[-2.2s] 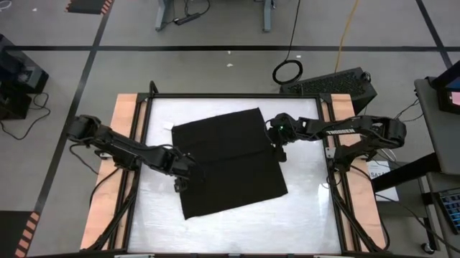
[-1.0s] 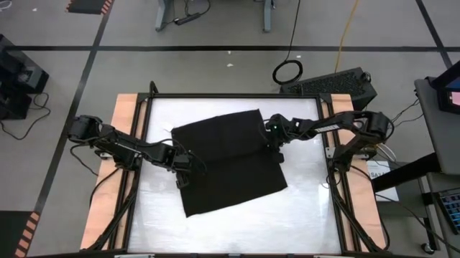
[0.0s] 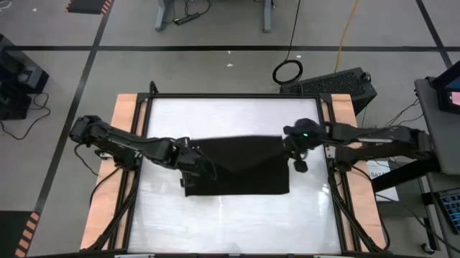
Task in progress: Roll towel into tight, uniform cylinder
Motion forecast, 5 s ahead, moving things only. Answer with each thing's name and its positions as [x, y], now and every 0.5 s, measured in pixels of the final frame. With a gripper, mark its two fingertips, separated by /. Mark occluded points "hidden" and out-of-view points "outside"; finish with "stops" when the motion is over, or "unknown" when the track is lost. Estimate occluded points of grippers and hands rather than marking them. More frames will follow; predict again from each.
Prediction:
black towel with white tag: [238, 165] [249, 188] [245, 188] [243, 180] [243, 169] [241, 166] [241, 166] [241, 166] [241, 161] [241, 156] [241, 155]
robot's left gripper: [195, 163]/[195, 163] [197, 186]/[197, 186] [197, 194]/[197, 194] [203, 165]/[203, 165] [205, 153]/[206, 154] [197, 134]/[199, 140] [212, 152]/[213, 160] [214, 165]/[214, 172] [214, 170]/[215, 177] [228, 180]/[229, 187] [210, 159]/[211, 167]
robot's right gripper: [277, 157]/[277, 157] [301, 180]/[301, 180] [300, 185]/[300, 185] [284, 165]/[284, 164] [281, 147]/[281, 146] [282, 140]/[284, 133] [276, 165]/[276, 157] [276, 180]/[275, 173] [274, 172]/[275, 165] [276, 147]/[279, 140] [264, 161]/[265, 154]

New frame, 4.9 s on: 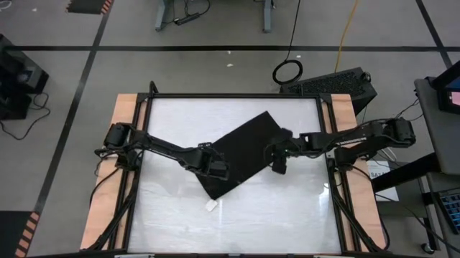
black towel with white tag: [241, 155] [241, 156] [246, 153] [247, 149] [247, 149] [247, 149] [247, 149] [249, 152] [251, 156] [251, 157] [253, 161]
robot's left gripper: [213, 160]/[214, 167] [205, 163]/[206, 170] [219, 179]/[220, 186] [221, 181]/[221, 189] [217, 178]/[216, 185] [218, 180]/[217, 187] [220, 178]/[217, 186] [221, 186]/[216, 197] [224, 192]/[220, 199] [227, 194]/[226, 195] [230, 196]/[230, 197]
robot's right gripper: [268, 156]/[269, 149] [256, 169]/[257, 162] [264, 153]/[266, 146] [265, 153]/[266, 145] [264, 189]/[260, 181] [258, 202]/[255, 195] [260, 201]/[257, 194] [266, 202]/[266, 202] [266, 201]/[266, 201] [267, 203]/[267, 202] [271, 206]/[271, 206]

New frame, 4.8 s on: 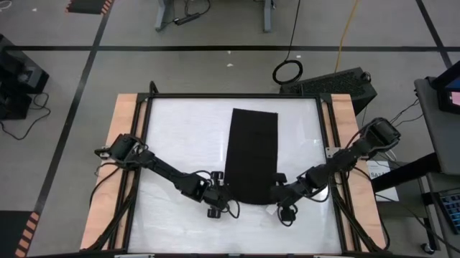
black towel with white tag: [252, 158] [255, 166] [254, 165] [254, 164] [253, 163] [255, 164] [256, 166] [258, 168] stops
robot's left gripper: [228, 194]/[227, 194] [235, 209]/[235, 210] [233, 204]/[233, 205] [233, 203]/[233, 204] [233, 203]/[233, 204] [233, 203]/[234, 203] [232, 205]/[232, 205] [230, 214]/[230, 215] [230, 210]/[230, 214] [232, 208]/[229, 216] [233, 209]/[228, 219]
robot's right gripper: [269, 203]/[269, 203] [274, 208]/[274, 208] [279, 207]/[279, 205] [277, 208]/[276, 200] [275, 209]/[274, 201] [275, 206]/[275, 206] [280, 213]/[280, 213] [278, 216]/[278, 216] [279, 213]/[279, 213] stops

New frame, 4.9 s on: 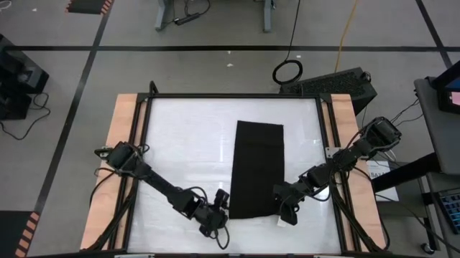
black towel with white tag: [258, 170] [258, 170] [258, 170] [259, 170] [259, 170] [259, 170] [259, 171] [262, 174] [262, 178] [261, 181] [261, 184]
robot's left gripper: [231, 209]/[226, 219] [234, 207]/[233, 210] [233, 209]/[233, 209] [233, 208]/[233, 209] [234, 206]/[234, 206] [234, 205]/[234, 206] [234, 205]/[234, 206] [233, 208]/[233, 208] [231, 219]/[231, 220] [226, 219]/[225, 225] [221, 229]/[213, 239]
robot's right gripper: [276, 214]/[276, 214] [275, 214]/[275, 214] [275, 213]/[275, 213] [278, 217]/[278, 212] [280, 221]/[277, 214] [275, 223]/[273, 213] [271, 224]/[270, 213] [275, 223]/[275, 222] [277, 228]/[277, 228] [278, 232]/[278, 232] [273, 232]/[273, 232]

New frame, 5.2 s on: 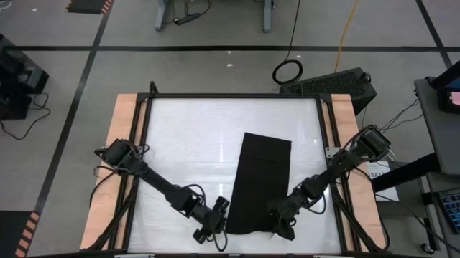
robot's left gripper: [228, 222]/[221, 233] [230, 223]/[223, 233] [231, 223]/[227, 230] [231, 222]/[231, 222] [229, 222]/[229, 222] [229, 223]/[229, 223] [230, 220]/[230, 220] [232, 213]/[232, 213] stops
robot's right gripper: [271, 231]/[271, 231] [271, 231]/[271, 231] [270, 231]/[270, 231] [271, 230]/[271, 230] [273, 230]/[273, 229] [273, 231]/[273, 231] [278, 232]/[273, 222] [291, 238]/[285, 229] [278, 237]/[275, 231] [280, 244]/[276, 238] [279, 241]/[275, 232]

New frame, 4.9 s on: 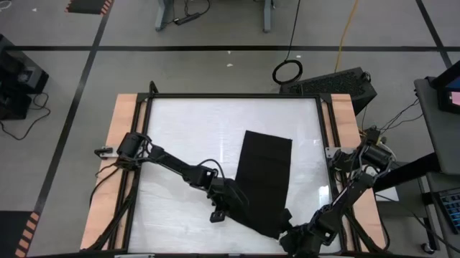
black towel with white tag: [262, 183] [262, 183] [262, 183] [262, 185] [264, 187] [267, 189] stops
robot's left gripper: [230, 216]/[230, 216] [230, 216]/[230, 216] [230, 215]/[230, 217] [231, 214]/[230, 217] [229, 214]/[229, 215] [233, 220]/[233, 221] [233, 222]/[233, 222] [236, 215]/[236, 219] [231, 211]/[230, 218] [233, 215]/[229, 223] [236, 215]/[229, 227]
robot's right gripper: [279, 243]/[275, 234] [279, 239]/[275, 233] [279, 240]/[275, 232] [277, 236]/[275, 229] [275, 237]/[274, 236] [281, 245]/[281, 245] stops

